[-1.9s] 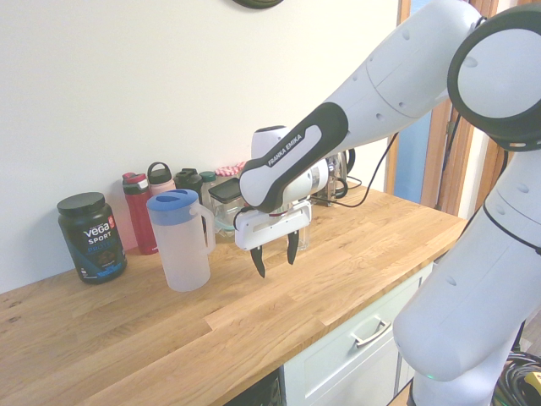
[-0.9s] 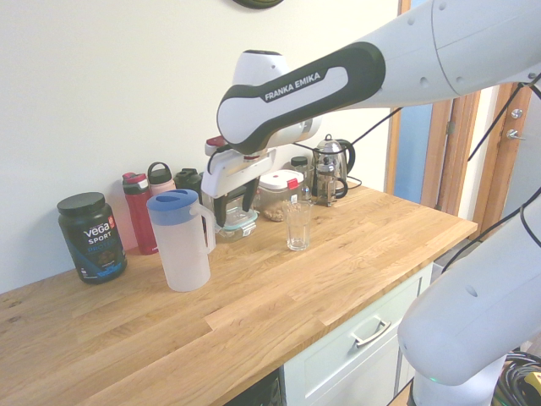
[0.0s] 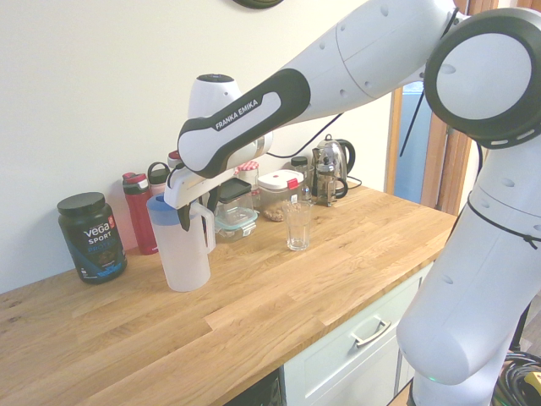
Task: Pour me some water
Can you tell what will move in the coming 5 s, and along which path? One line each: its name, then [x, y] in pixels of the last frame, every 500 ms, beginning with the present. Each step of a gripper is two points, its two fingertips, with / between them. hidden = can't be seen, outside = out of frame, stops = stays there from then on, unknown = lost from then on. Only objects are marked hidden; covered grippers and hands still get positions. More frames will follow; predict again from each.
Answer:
translucent pitcher with blue lid: [181, 240] [180, 239] [178, 239] [192, 217] [206, 195] [222, 173] [272, 148] [303, 148] [320, 162] [343, 170] [346, 180]
robot gripper: [187, 231]/[210, 215] [193, 231]/[208, 217] [198, 227]/[204, 220] [214, 202]/[219, 197] [230, 178]/[235, 173] [248, 154]/[252, 150] [297, 129]/[300, 126] [323, 128]/[325, 126] [336, 141]/[337, 138] [359, 147]/[361, 144] [362, 158]/[364, 154]

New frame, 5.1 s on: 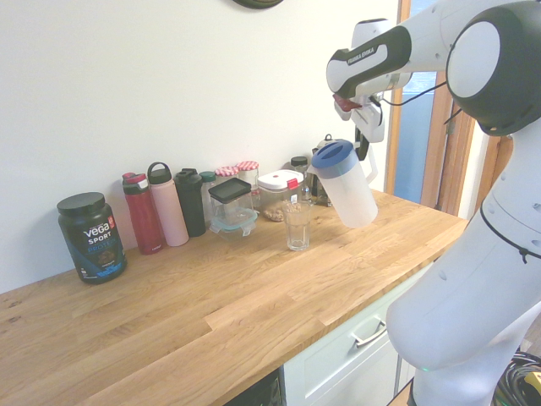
translucent pitcher with blue lid: [345, 183] [345, 187] [340, 187] [339, 186] [337, 185] [336, 184] [316, 157] [264, 153] [198, 177] [182, 214] [202, 224]
robot gripper: [361, 161]/[363, 156] [355, 165]/[357, 161] [349, 170]/[352, 165] [347, 171]/[351, 166] [346, 171]/[350, 166] [345, 171]/[349, 166] [329, 138]/[332, 134] [281, 130]/[286, 126] [220, 156]/[226, 151] [202, 203]/[209, 196] [213, 219]/[218, 212]

